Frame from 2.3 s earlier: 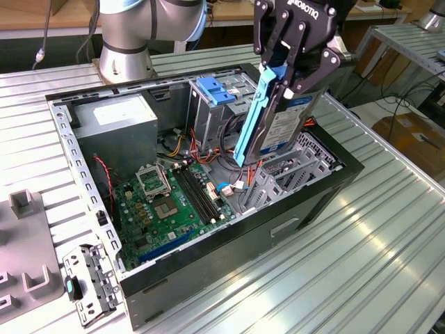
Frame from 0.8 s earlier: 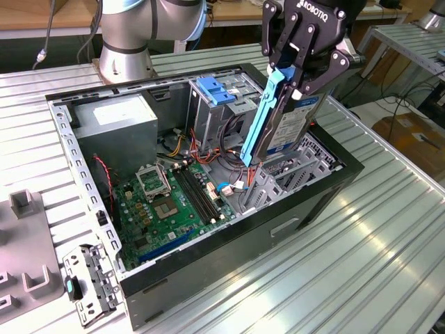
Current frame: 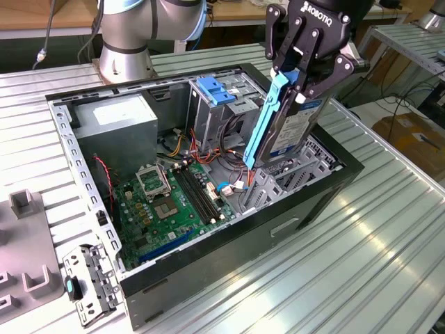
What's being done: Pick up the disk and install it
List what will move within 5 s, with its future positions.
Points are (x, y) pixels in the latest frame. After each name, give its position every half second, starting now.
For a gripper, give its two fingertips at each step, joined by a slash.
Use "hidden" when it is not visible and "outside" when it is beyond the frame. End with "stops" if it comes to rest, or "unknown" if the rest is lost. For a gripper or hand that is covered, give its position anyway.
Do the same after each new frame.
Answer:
hard drive in blue caddy: (289, 116) (293, 118) (298, 120) (302, 122) (305, 123) (304, 125) (303, 126) (302, 127) stops
gripper: (278, 100)/(291, 112) (284, 102)/(297, 115) (293, 105)/(307, 117) (297, 106)/(310, 117) (296, 107)/(309, 118) (295, 109)/(308, 121) (295, 111)/(307, 122) (294, 112)/(307, 124) (293, 114)/(306, 126) (292, 118)/(304, 129) (292, 118)/(304, 129)

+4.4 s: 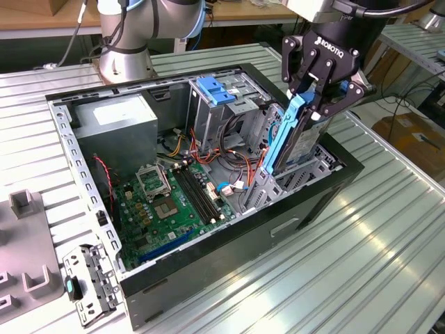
hard drive in blue caddy: (302, 129) (301, 130) (291, 152) (277, 180) stops
gripper: (292, 117)/(305, 128) (292, 118)/(304, 129) (292, 118)/(304, 129) (288, 134)/(294, 140) (289, 143)/(289, 143) (288, 145)/(288, 145) (288, 145)/(288, 145) (286, 147)/(286, 148) stops

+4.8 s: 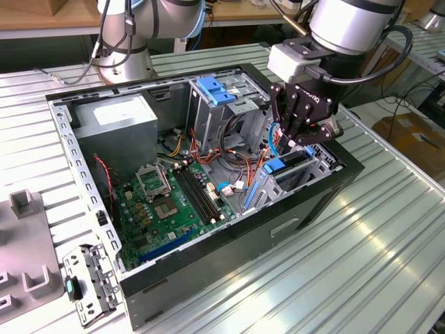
gripper: (285, 150)/(285, 150) (285, 150)/(285, 150) (286, 149)/(286, 150) (289, 148)/(289, 149) (290, 148)/(290, 148) (294, 144)/(294, 145) (303, 140)/(304, 140) (307, 138)/(308, 138) (309, 136)/(309, 137) (310, 134)/(311, 134) (312, 133)/(312, 133)

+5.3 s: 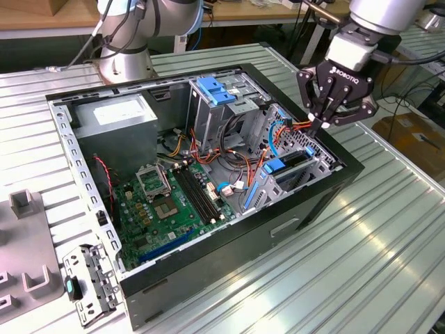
gripper: (314, 132)/(315, 132) (316, 131)/(317, 131) (319, 129)/(320, 129) (321, 125)/(321, 125) (322, 121)/(322, 121) (323, 119)/(323, 119) (325, 118)/(325, 118) (321, 115)/(328, 118) (318, 116)/(329, 120) (317, 118)/(328, 121) (315, 119)/(326, 121)

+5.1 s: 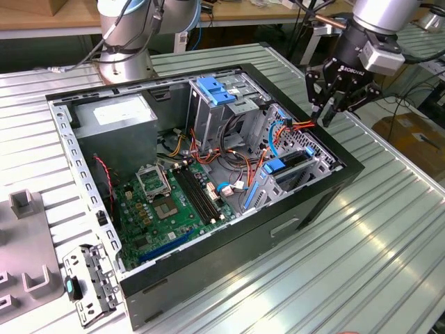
gripper: (314, 119)/(325, 121) (314, 118)/(324, 120) (313, 120)/(323, 121) (312, 121)/(322, 122) (316, 120)/(319, 120) (316, 120)/(320, 120) (315, 120)/(319, 120) (314, 121)/(317, 121) stops

